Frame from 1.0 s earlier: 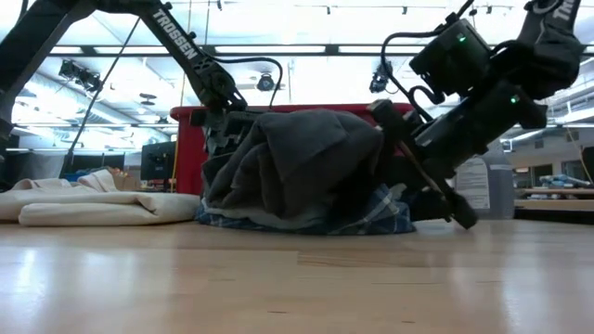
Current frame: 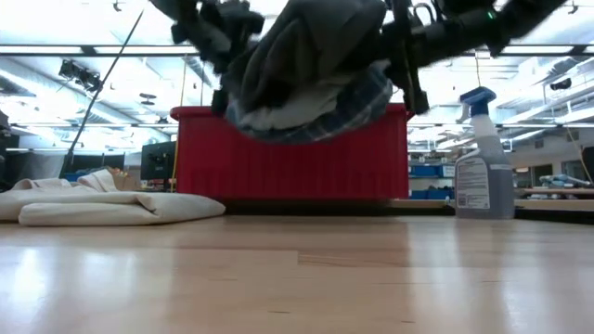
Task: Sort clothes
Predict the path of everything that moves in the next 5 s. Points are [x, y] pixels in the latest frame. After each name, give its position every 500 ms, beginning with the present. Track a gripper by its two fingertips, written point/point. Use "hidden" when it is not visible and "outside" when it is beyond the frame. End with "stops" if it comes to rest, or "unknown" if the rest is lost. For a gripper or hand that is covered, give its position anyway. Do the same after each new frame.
stack of folded clothes: [308, 67] [311, 45] [298, 72] [301, 128] hidden hidden hidden hidden hidden hidden hidden
robot's left gripper: [267, 106]/[269, 100] [275, 58]/[277, 53] [272, 89]/[274, 86] [272, 144]/[274, 141] [264, 174]/[271, 169] [259, 172]/[277, 157] [249, 147]/[268, 136] [254, 85]/[272, 73] [255, 52]/[274, 37] [223, 59]/[241, 39] [181, 109]/[197, 80]
robot's right gripper: [345, 68]/[349, 84] [344, 36]/[348, 48] [316, 69]/[319, 78] [317, 127]/[321, 135] [323, 148]/[336, 159] [331, 136]/[346, 145] [349, 106]/[364, 114] [369, 50]/[382, 61] [419, 12]/[431, 24] [431, 27]/[441, 48] [440, 64]/[446, 89]

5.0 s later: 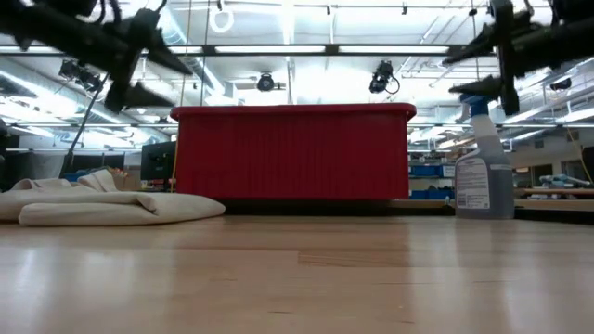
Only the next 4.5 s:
robot's left gripper: [181, 109]/[197, 80] [168, 137]/[185, 96] [155, 131]/[168, 90] [143, 177]/[138, 130] [146, 180]/[125, 139] stops
robot's right gripper: [440, 64]/[446, 89] [438, 101]/[441, 129] [442, 87]/[442, 118] [445, 81]/[443, 114] stops

